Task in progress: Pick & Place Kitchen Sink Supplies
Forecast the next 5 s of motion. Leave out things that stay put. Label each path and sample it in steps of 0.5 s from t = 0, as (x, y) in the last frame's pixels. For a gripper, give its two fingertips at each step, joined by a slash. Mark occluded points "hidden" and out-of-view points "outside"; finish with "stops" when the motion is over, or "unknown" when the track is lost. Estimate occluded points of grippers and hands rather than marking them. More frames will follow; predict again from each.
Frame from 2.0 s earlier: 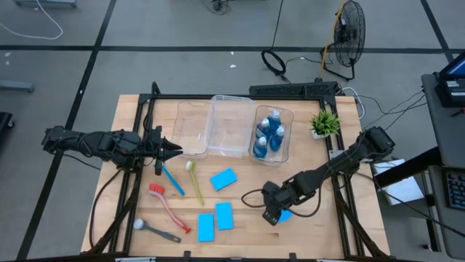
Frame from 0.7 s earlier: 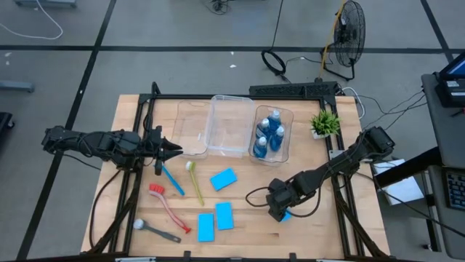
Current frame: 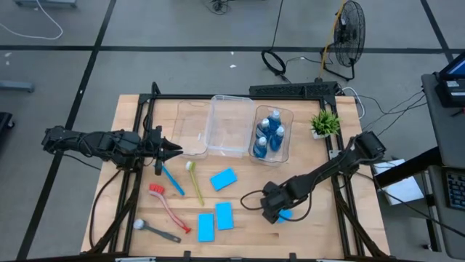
blue sponge: (280, 211) (279, 212) (279, 211) (278, 211) (280, 209) (277, 206) (269, 203) (254, 205) (251, 207) (247, 197) (238, 180)
robot's left gripper: (184, 149)/(184, 152) (184, 149)/(184, 152) (184, 149)/(184, 152) (184, 149)/(184, 152) (184, 149)/(184, 152) (184, 149)/(184, 152) (184, 148)/(184, 152) (184, 148)/(184, 152) (184, 148)/(184, 152) (184, 146)/(184, 150) (182, 139)/(182, 142)
robot's right gripper: (270, 215)/(281, 202) (267, 214)/(277, 202) (270, 212)/(279, 200) (274, 207)/(278, 203) (275, 208)/(275, 208) (272, 209)/(272, 209) (266, 204)/(266, 204) (253, 205)/(253, 205) (259, 207)/(259, 207) (253, 199)/(253, 199) (240, 172)/(240, 172)

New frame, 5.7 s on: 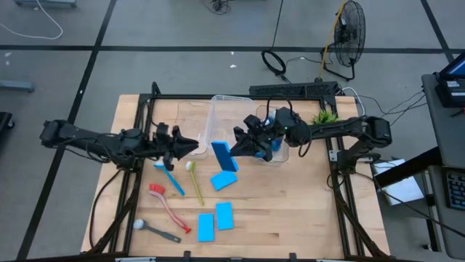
blue sponge: (225, 156) (223, 155) (222, 154) (220, 153) (212, 149) (192, 131) (189, 122) (190, 118) (189, 120) (190, 121) (192, 122)
robot's left gripper: (199, 142)/(198, 146) (213, 144)/(209, 154) (227, 147)/(223, 158) (226, 155)/(226, 156) (216, 148)/(216, 148) (194, 133)/(195, 133) (192, 125)/(192, 125) (192, 120)/(192, 120) (189, 122)/(189, 122) (193, 123)/(194, 123) (192, 122)/(195, 123)
robot's right gripper: (231, 153)/(231, 153) (231, 150)/(231, 150) (231, 150)/(231, 150) (230, 149)/(230, 149) (237, 158)/(232, 155) (243, 144)/(237, 140) (260, 134)/(260, 128) (271, 130)/(271, 125) (271, 134)/(272, 128) stops

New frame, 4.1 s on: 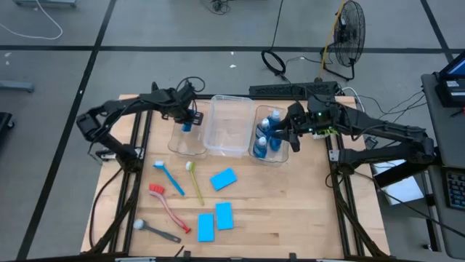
robot's left gripper: (190, 123)/(190, 123) (193, 123)/(193, 123) (191, 122)/(196, 123) (186, 118)/(195, 120) (185, 114)/(193, 116) (192, 132)/(197, 138) (202, 157)/(206, 166) (205, 185)/(210, 195) (214, 189)/(218, 199) (217, 181)/(222, 191) (218, 175)/(223, 185)
robot's right gripper: (271, 134)/(271, 129) (269, 133)/(269, 128) (269, 133)/(269, 128) (269, 132)/(269, 127) (268, 132)/(269, 127) (269, 132)/(269, 127) (280, 130)/(280, 125) (289, 137)/(287, 133) (309, 151)/(303, 145) (295, 151)/(291, 145) (300, 150)/(298, 144)

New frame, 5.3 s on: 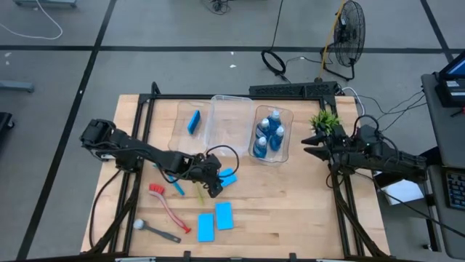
blue sponge: (223, 179) (223, 179) hidden hidden hidden hidden hidden hidden hidden (240, 190) (250, 201)
robot's left gripper: (219, 172)/(224, 181) (220, 183)/(226, 192) (224, 178)/(230, 188) (223, 177)/(229, 187) (221, 181)/(226, 188) (226, 187)/(227, 188) (227, 190)/(228, 190) (232, 191)/(232, 191) (235, 194)/(235, 194) (241, 192)/(241, 192) (252, 207)/(252, 207)

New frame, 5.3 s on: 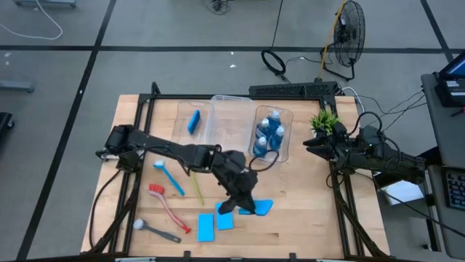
blue sponge: (256, 207) (256, 213) (254, 188) (221, 140) (195, 110) (191, 106) (191, 110) (191, 116) (191, 123) (191, 130) (191, 130)
robot's left gripper: (255, 213)/(255, 213) (251, 220)/(251, 220) (260, 193)/(260, 193) (221, 137)/(221, 137) (193, 113)/(193, 113) (190, 101)/(190, 101) (195, 111)/(195, 111) (195, 121)/(195, 121) (195, 122)/(195, 122) (197, 130)/(197, 130) (194, 132)/(194, 132)

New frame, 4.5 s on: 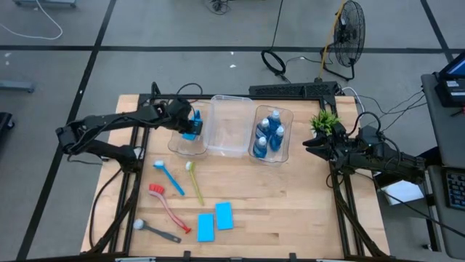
robot's left gripper: (197, 130)/(197, 130) (194, 132)/(194, 132) (194, 133)/(194, 133) (196, 133)/(196, 133) (193, 131)/(198, 132) (192, 129)/(200, 130) (191, 124)/(196, 125) (192, 141)/(194, 141) (198, 159)/(198, 159) (197, 180)/(197, 180) (197, 212)/(198, 213)

